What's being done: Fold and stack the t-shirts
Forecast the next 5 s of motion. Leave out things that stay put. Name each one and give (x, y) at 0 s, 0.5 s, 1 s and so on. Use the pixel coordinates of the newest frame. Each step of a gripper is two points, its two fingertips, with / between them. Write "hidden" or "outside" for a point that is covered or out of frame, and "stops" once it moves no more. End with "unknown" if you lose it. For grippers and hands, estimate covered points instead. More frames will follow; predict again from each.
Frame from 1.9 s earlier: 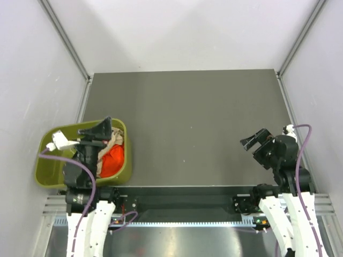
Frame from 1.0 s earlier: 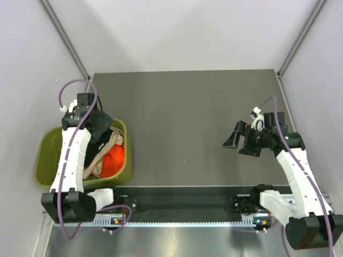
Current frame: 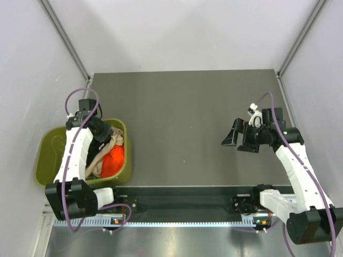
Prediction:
black t-shirt: (90, 150) (89, 149) (90, 150) (90, 150) (86, 132) (101, 89) (160, 123) (182, 141) (183, 143) (186, 143) (190, 143)
beige t-shirt: (103, 153) (104, 150) (103, 152) (103, 152) (102, 157) (96, 156) stops
robot's left gripper: (109, 136)/(111, 135) (101, 129)/(101, 129) (98, 138)/(105, 130) (104, 136)/(105, 134) (86, 107)/(86, 107) outside (206, 63)/(208, 61) (178, 104)/(185, 102) (154, 145)/(161, 145) (155, 146)/(162, 146) (160, 144)/(165, 144)
robot's right gripper: (223, 143)/(238, 148) (221, 144)/(236, 148) (220, 144)/(235, 148) (220, 146)/(235, 149) (218, 148)/(233, 150) (216, 146)/(231, 148) (218, 142)/(233, 145) (218, 140)/(235, 143) (184, 137)/(197, 136) (203, 138)/(215, 138) (233, 141)/(235, 141)

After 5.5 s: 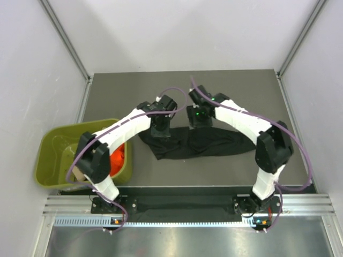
black t-shirt: (194, 142) (194, 142) (194, 142) (194, 142) (195, 142) (196, 142) (196, 143) (195, 140) (197, 99) (198, 86) (199, 84)
robot's left gripper: (162, 139)/(165, 139) (152, 134)/(155, 134) (151, 138)/(154, 137) (150, 137)/(154, 137) (156, 141)/(163, 142) (175, 145)/(182, 146) (174, 146)/(178, 148) (172, 122)/(172, 122) (128, 62)/(128, 62) (123, 57)/(123, 57) (114, 51)/(114, 51)
robot's right gripper: (193, 129)/(202, 128) (185, 128)/(194, 127) (191, 126)/(196, 126) (191, 125)/(197, 125) (198, 124)/(198, 124) (237, 130)/(237, 130) (245, 145)/(245, 145) (257, 133)/(257, 133) (291, 81)/(291, 81) (293, 57)/(293, 57) (307, 21)/(307, 21)

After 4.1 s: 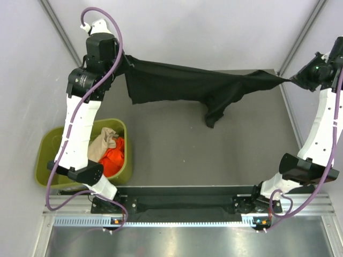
black t-shirt: (197, 88) (198, 86) (199, 84) (206, 81) (207, 79) (213, 84) (228, 122) (214, 145) (215, 138) (213, 136) (212, 138)
robot's left gripper: (126, 60)/(126, 60) (121, 55)/(121, 55) (113, 50)/(113, 50) (125, 53)/(125, 53) (128, 56)/(128, 56) (109, 55)/(109, 55) (123, 69)/(123, 69) (156, 100)/(156, 100) (160, 97)/(160, 97) (158, 94)/(158, 94) (156, 100)/(156, 100)
robot's right gripper: (293, 79)/(293, 79) (298, 43)/(298, 43) (308, 18)/(308, 18) (305, 6)/(305, 6) outside outside outside (276, 72)/(276, 72) (261, 72)/(261, 72) (260, 75)/(260, 75) (262, 88)/(262, 88)

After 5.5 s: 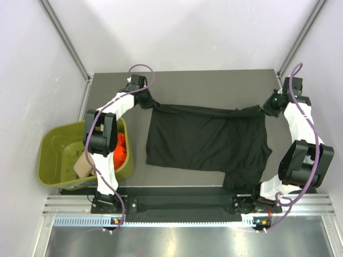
robot's left gripper: (155, 106)/(155, 106) (155, 115)/(155, 115) (145, 116)/(153, 111) (153, 117)/(159, 114) (155, 122)/(159, 120) (155, 122)/(160, 120) (156, 124)/(162, 122) (156, 124)/(162, 122) (155, 120)/(161, 118) (157, 115)/(161, 113) (157, 116)/(161, 114)
robot's right gripper: (261, 111)/(261, 111) (264, 120)/(264, 120) (257, 125)/(266, 131) (262, 116)/(267, 120) (262, 110)/(265, 112) (260, 112)/(263, 114) (262, 115)/(262, 115) (266, 115)/(266, 115) (263, 112)/(273, 117) (228, 129)/(237, 131) (232, 129)/(240, 131)

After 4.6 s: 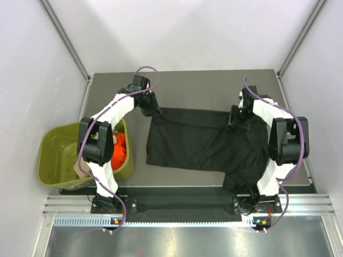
robot's left gripper: (157, 115)/(161, 113) (157, 117)/(161, 115) (156, 117)/(161, 116) (155, 118)/(162, 115) (156, 124)/(162, 122) (156, 125)/(161, 124) (158, 124)/(162, 124) (160, 121)/(164, 120) stops
robot's right gripper: (228, 129)/(236, 132) (233, 128)/(240, 130) (237, 129)/(237, 129) (226, 143)/(231, 145) (252, 124)/(260, 129) (261, 119)/(267, 123) (261, 124)/(265, 127) (256, 144)/(261, 148) (254, 149)/(256, 151) stops

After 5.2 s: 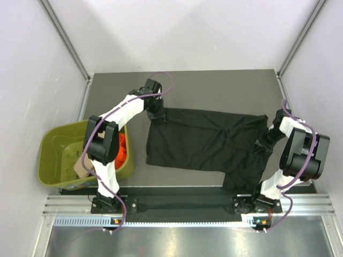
robot's left gripper: (161, 121)/(165, 120) (161, 121)/(165, 120) (159, 121)/(164, 120) (156, 119)/(163, 117) (154, 121)/(159, 120) (157, 118)/(157, 118) (154, 125)/(155, 125) (151, 108)/(158, 107) (149, 108)/(154, 106) (153, 110)/(158, 108) (154, 111)/(158, 109)
robot's right gripper: (253, 151)/(255, 152) (255, 151)/(255, 151) (255, 156)/(255, 156) (255, 146)/(259, 150) (254, 145)/(258, 148) (254, 144)/(258, 148) (253, 145)/(258, 148) (260, 118)/(264, 121) (260, 119)/(264, 121) (263, 117)/(267, 121) (263, 117)/(267, 120)

